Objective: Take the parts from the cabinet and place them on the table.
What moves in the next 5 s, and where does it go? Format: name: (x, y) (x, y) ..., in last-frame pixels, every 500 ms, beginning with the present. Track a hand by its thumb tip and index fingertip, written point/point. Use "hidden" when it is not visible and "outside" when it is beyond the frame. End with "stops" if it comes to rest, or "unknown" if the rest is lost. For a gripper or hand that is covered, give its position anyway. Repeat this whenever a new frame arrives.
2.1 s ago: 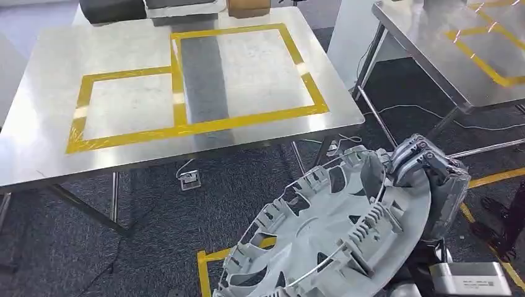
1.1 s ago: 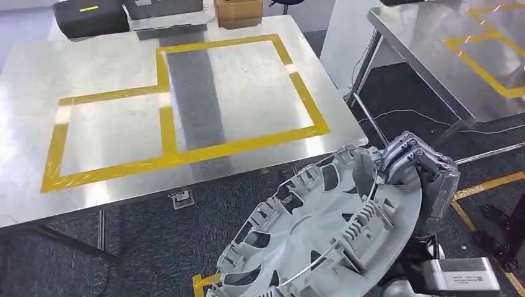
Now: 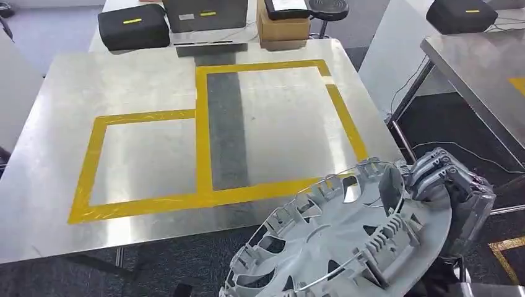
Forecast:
silver plastic hubcap: (335, 244) (330, 243) (325, 228) (334, 182) (344, 135) (347, 100) (325, 106) (315, 109) (323, 106) (317, 107) (292, 111)
right robot hand: (408, 210)/(409, 185) (401, 208)/(403, 182) (380, 167)/(373, 144) (375, 129)/(368, 106) (371, 91)/(363, 68) (363, 62)/(355, 39) (339, 67)/(334, 43) (328, 69)/(324, 45) (335, 67)/(330, 42) (328, 67)/(323, 43) (300, 73)/(292, 49)

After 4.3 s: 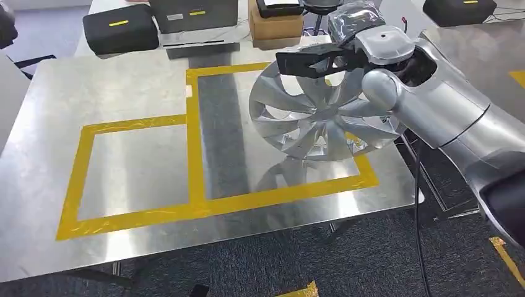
silver plastic hubcap: (327, 105) (302, 109) (277, 114) (258, 117) (266, 117) (269, 117) (265, 117) (268, 115) (289, 95) (311, 68) (307, 66)
right robot hand: (340, 65)/(335, 41) (311, 71)/(305, 47) (283, 77)/(274, 52) (263, 83)/(253, 57) (272, 86)/(264, 59) (276, 88)/(271, 60) (274, 88)/(269, 62) (279, 82)/(275, 57) (303, 59)/(299, 34) (323, 36)/(320, 11) (319, 31)/(317, 7)

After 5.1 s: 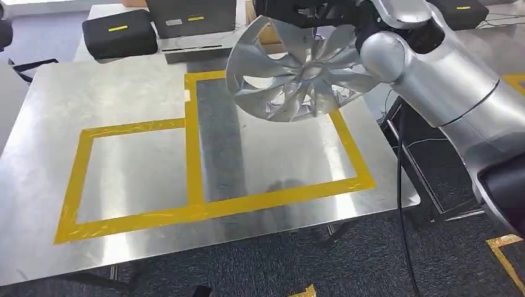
silver plastic hubcap: (306, 66) (280, 92) (254, 118) (228, 144) (231, 141) (235, 137) (234, 133) (233, 129) (225, 128) (199, 130) (178, 132)
right robot hand: (318, 30)/(316, 7) (299, 54)/(295, 31) (281, 78)/(274, 55) (262, 102)/(253, 80) (267, 99)/(259, 78) (273, 97)/(265, 76) (273, 98)/(267, 75) (272, 99)/(268, 75) (269, 92)/(268, 69) (265, 64)/(268, 40) (276, 39)/(285, 14)

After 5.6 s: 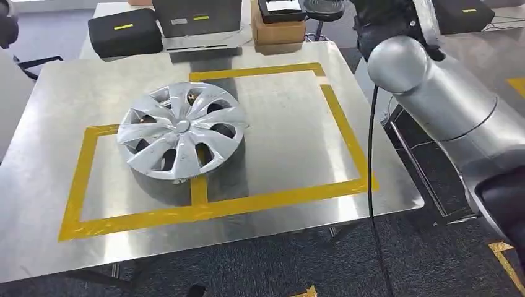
silver plastic hubcap: (181, 130) (186, 130) (179, 131) (169, 134) (172, 126) (179, 111) (185, 91) (195, 78) (201, 65) (198, 55) (189, 52)
right robot hand: (358, 25)/(377, 2) (354, 89)/(441, 8) (452, 192)/(491, 165) (467, 199)/(502, 173) (443, 185)/(472, 162) (439, 190)/(467, 171) (408, 190)/(419, 185) (386, 250)/(388, 235) outside outside outside

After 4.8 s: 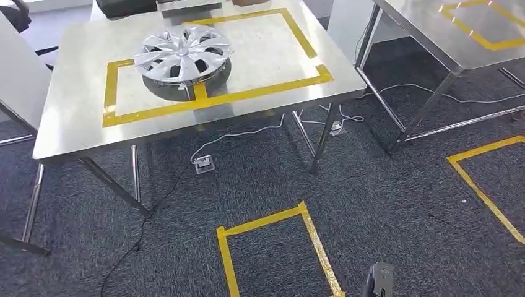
silver plastic hubcap: (183, 54) (198, 48) (200, 45) (202, 42) (208, 42) (215, 41) (235, 42) (312, 46) (360, 58) (409, 74) (462, 105)
human hand on the right: outside outside outside outside outside outside outside (37, 244)/(38, 233) (77, 217)/(77, 207) (117, 193)/(118, 183) (163, 178)/(165, 169)

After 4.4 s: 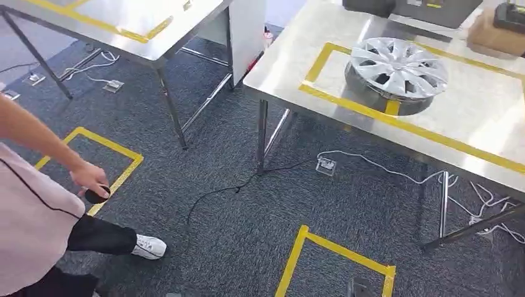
silver plastic hubcap: (399, 68) (451, 99) (504, 129) hidden hidden hidden hidden hidden hidden hidden hidden
human hand on the left: outside outside (26, 246)/(39, 242) (48, 224)/(61, 222) (95, 193)/(107, 192) (144, 168)/(156, 168) (183, 152)/(194, 153) (231, 144)/(244, 146) (267, 142)/(280, 144) (321, 152)/(333, 156) (349, 159)/(362, 165)
human hand on the right: (108, 196)/(108, 185) (154, 181)/(155, 172) (199, 167)/(203, 158) (231, 158)/(235, 150) (267, 159)/(272, 152) (309, 165)/(316, 158) (343, 172)/(349, 167) (389, 196)/(398, 193) (422, 215)/(431, 211) (480, 266)/(488, 259) (515, 295)/(506, 273)

